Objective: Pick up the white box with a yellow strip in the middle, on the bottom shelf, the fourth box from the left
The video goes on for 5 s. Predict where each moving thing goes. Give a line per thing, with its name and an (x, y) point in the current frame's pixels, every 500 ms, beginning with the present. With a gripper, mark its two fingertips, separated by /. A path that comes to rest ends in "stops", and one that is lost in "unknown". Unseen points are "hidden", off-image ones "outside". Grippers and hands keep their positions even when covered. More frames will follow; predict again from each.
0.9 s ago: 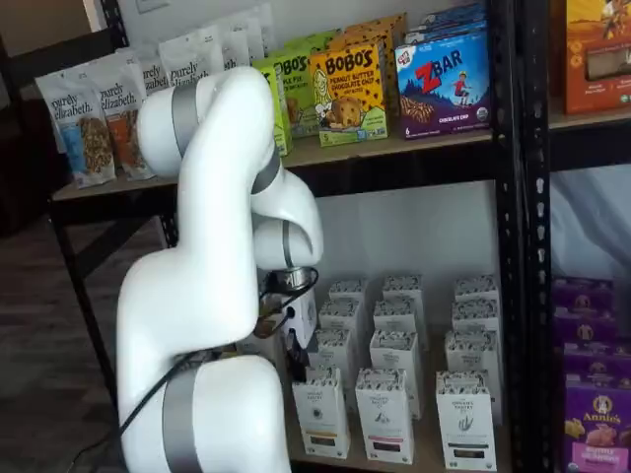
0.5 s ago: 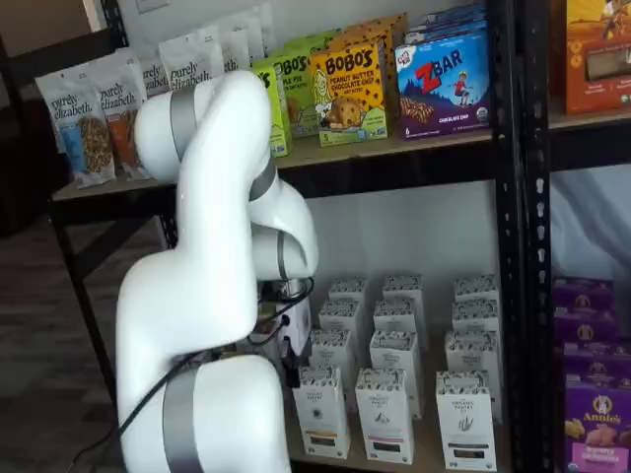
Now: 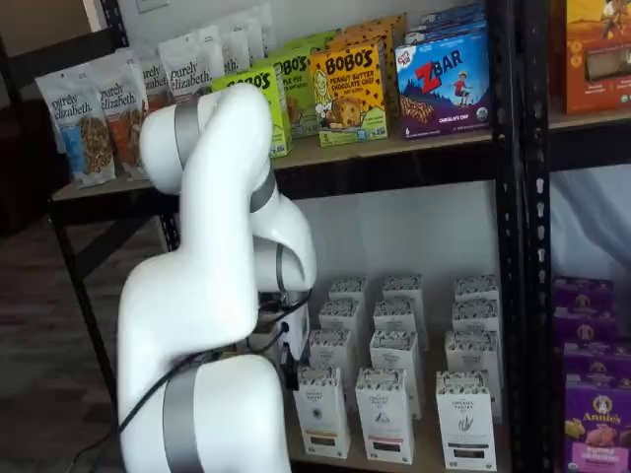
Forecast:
gripper: (293, 378)/(303, 349) (297, 378)/(307, 349) (305, 377)/(314, 348) (312, 377)/(321, 349) (316, 380)/(324, 353) (318, 384)/(326, 357) (318, 390)/(327, 364) (318, 395)/(326, 368) (319, 395)/(326, 371) stops

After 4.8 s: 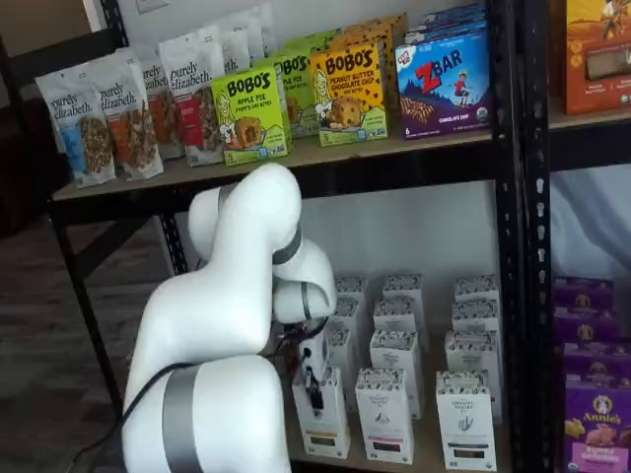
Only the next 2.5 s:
white box with yellow strip: (321, 413) (320, 414) (318, 415) (317, 417) (308, 422) (299, 427)
gripper: (317, 394)/(324, 372) (316, 393)/(322, 375) (317, 392)/(321, 377) (312, 397)/(317, 382) (303, 409)/(308, 393) (291, 411)/(297, 393)

